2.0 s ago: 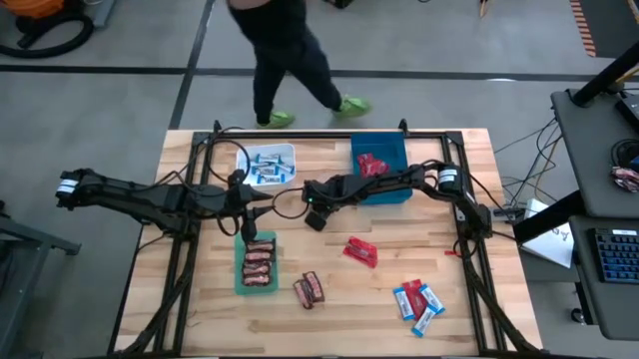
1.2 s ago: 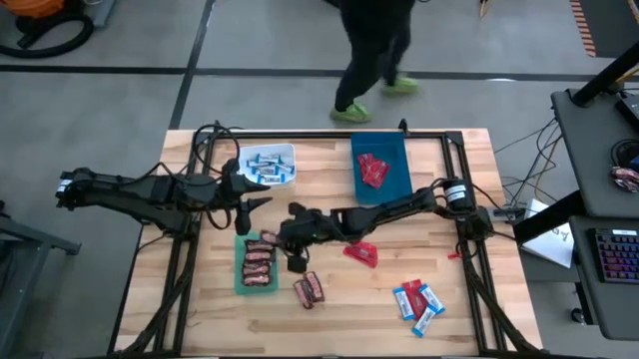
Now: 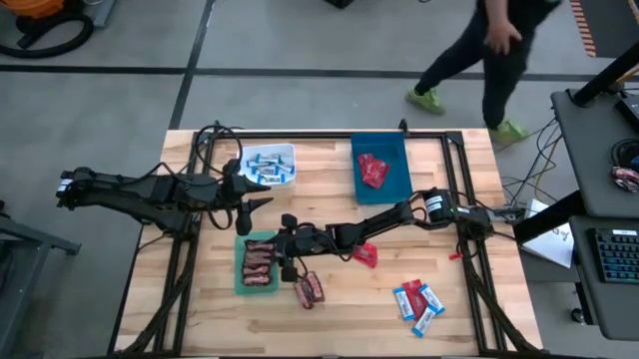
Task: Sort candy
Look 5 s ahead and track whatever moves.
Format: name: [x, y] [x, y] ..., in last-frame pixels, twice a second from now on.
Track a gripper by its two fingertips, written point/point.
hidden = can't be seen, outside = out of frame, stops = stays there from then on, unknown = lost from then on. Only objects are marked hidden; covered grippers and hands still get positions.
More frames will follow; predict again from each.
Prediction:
red candy packet: [360, 252] [360, 252] [360, 252] [360, 252] [360, 252] [357, 250] [354, 245] [351, 242] stops
robot's left gripper: [271, 189]/[273, 197] [274, 192]/[276, 200] [283, 200]/[284, 208] [293, 207]/[294, 215] [295, 208]/[296, 216] [299, 209]/[300, 218] [312, 224]/[312, 232] [327, 230]/[327, 238] [331, 234]/[331, 242] [338, 234]/[338, 246] [348, 242]/[347, 251]
robot's right gripper: [263, 254]/[264, 242] [278, 249]/[278, 235] [321, 243]/[323, 230] [358, 252]/[363, 240] [373, 257]/[377, 245] [371, 256]/[374, 250] [366, 242]/[366, 242] [363, 237]/[363, 237] stops

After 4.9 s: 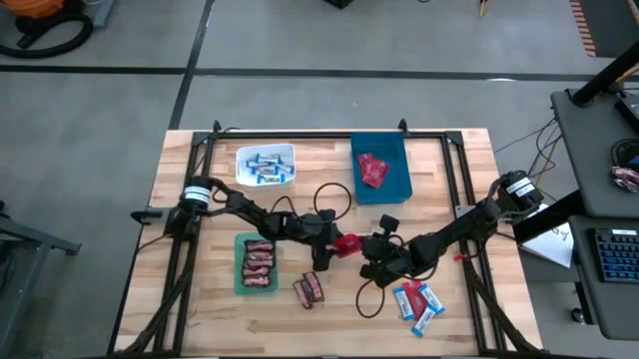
red candy packet: [346, 245] [345, 239] [347, 232] [347, 237] [364, 214] [376, 187] [377, 172] [381, 172] hidden hidden [386, 169]
robot's left gripper: [348, 242]/[347, 253] [344, 240]/[344, 241] [343, 233]/[343, 234] [345, 240]/[345, 240] [339, 223]/[339, 232] [321, 204]/[322, 217] [306, 200]/[309, 214] [306, 209]/[307, 223] [306, 215]/[306, 229] stops
robot's right gripper: [359, 239]/[359, 239] [359, 244]/[360, 242] [356, 244]/[362, 231] [352, 239]/[352, 237] [353, 232]/[353, 232] [376, 170]/[376, 170] [389, 153]/[389, 153] [383, 161]/[385, 159] [377, 167]/[383, 160] [359, 208]/[364, 200] [366, 264]/[373, 257]

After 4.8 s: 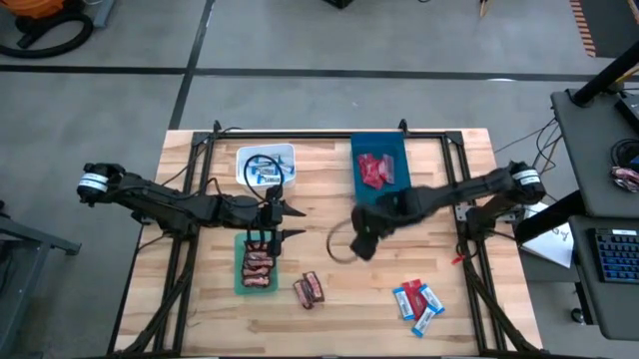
blue and white candy bar: [403, 304] [403, 304] [403, 304] [403, 303] hidden hidden hidden [322, 247] [321, 244] [311, 224] [293, 194]
robot's left gripper: [306, 217]/[306, 231] [307, 216]/[306, 230] [310, 214]/[309, 228] [311, 212]/[310, 227] [311, 212]/[310, 226] [320, 232]/[316, 246] [326, 246]/[321, 260] [329, 239]/[326, 251] [327, 245]/[327, 247] [315, 227]/[315, 228] [281, 173]/[281, 174]
robot's right gripper: [360, 239]/[366, 231] [377, 297]/[385, 290] [394, 311]/[404, 305] [397, 307]/[406, 301] [398, 304]/[399, 303] [363, 280]/[364, 279] [329, 255]/[329, 254] [324, 250]/[325, 249] [324, 251]/[325, 246] [331, 244]/[333, 236] [332, 244]/[334, 236]

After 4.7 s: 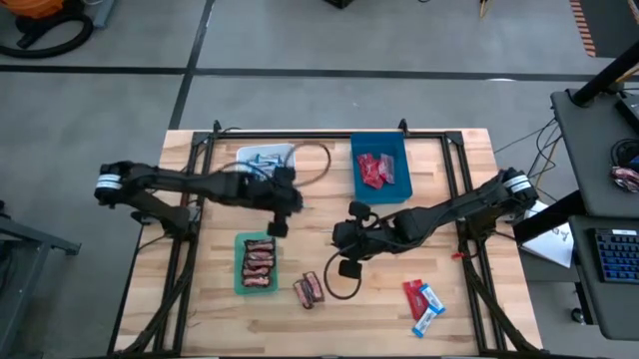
blue and white candy bar: [303, 207] [284, 183] [273, 169] [272, 173] stops
robot's left gripper: [302, 206]/[302, 206] [262, 150]/[262, 151] [270, 158]/[271, 158] [269, 159]/[272, 160] [265, 158]/[270, 162] [280, 169]/[283, 176] [288, 211]/[287, 220] [306, 239]/[303, 249] [315, 258]/[307, 272] [322, 272]/[312, 286] [323, 279]/[311, 290]
robot's right gripper: [332, 242]/[334, 235] [331, 245]/[332, 238] [331, 243]/[332, 236] [330, 242]/[332, 234] [330, 242]/[332, 234] [346, 243]/[349, 237] [362, 263]/[363, 259] [375, 291]/[377, 285] [382, 300]/[385, 293] stops

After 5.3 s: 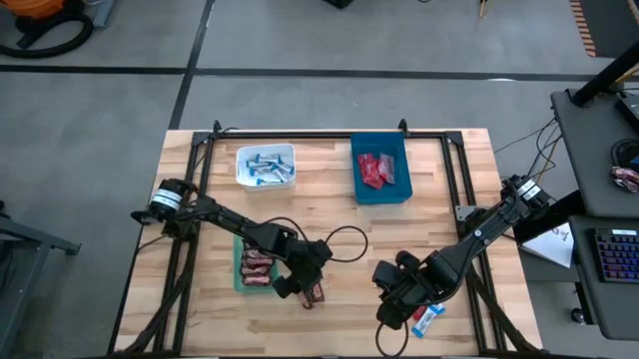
brown candy bar: [313, 287] [313, 287] [313, 287] hidden hidden [310, 267] [274, 237] [261, 237] [257, 244] [256, 245] hidden
robot's left gripper: [321, 279]/[309, 289] [324, 279]/[312, 289] [322, 283]/[309, 292] [319, 286]/[315, 289] [321, 283]/[320, 284] [312, 265]/[312, 265] [269, 234]/[269, 234] [259, 240]/[259, 240] [253, 238]/[255, 245] [266, 231]/[266, 243] [287, 230]/[285, 243]
robot's right gripper: [381, 297]/[384, 291] [381, 297]/[384, 291] [381, 297]/[384, 291] [381, 296]/[383, 290] [381, 290]/[383, 284] [376, 268]/[378, 261] [366, 257]/[369, 251] [365, 251]/[368, 246] [364, 251]/[368, 245] [360, 248]/[363, 243] [355, 243]/[359, 238]

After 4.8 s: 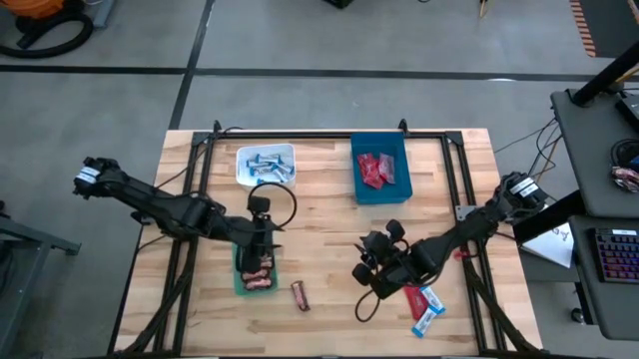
blue and white candy bar: [431, 299] [431, 299] [431, 299] [431, 299] [431, 299] [432, 298] [433, 295] [434, 293] hidden [389, 251] [379, 248]
robot's left gripper: [283, 232]/[281, 244] [289, 230]/[287, 242] [291, 223]/[290, 236] [292, 217]/[292, 229] [294, 214]/[293, 227] [295, 214]/[295, 226] [296, 214]/[296, 226] [297, 217]/[296, 230] [300, 227]/[298, 240] [303, 233]/[299, 246] [319, 243]/[315, 256]
robot's right gripper: [356, 244]/[360, 239] [354, 247]/[358, 242] [367, 286]/[371, 282] [412, 300]/[415, 299] [425, 301]/[434, 295] [426, 298]/[436, 291] [425, 292]/[430, 288] [427, 287]/[427, 287] [406, 265]/[406, 265] [384, 248]/[384, 248] [377, 246]/[377, 246]

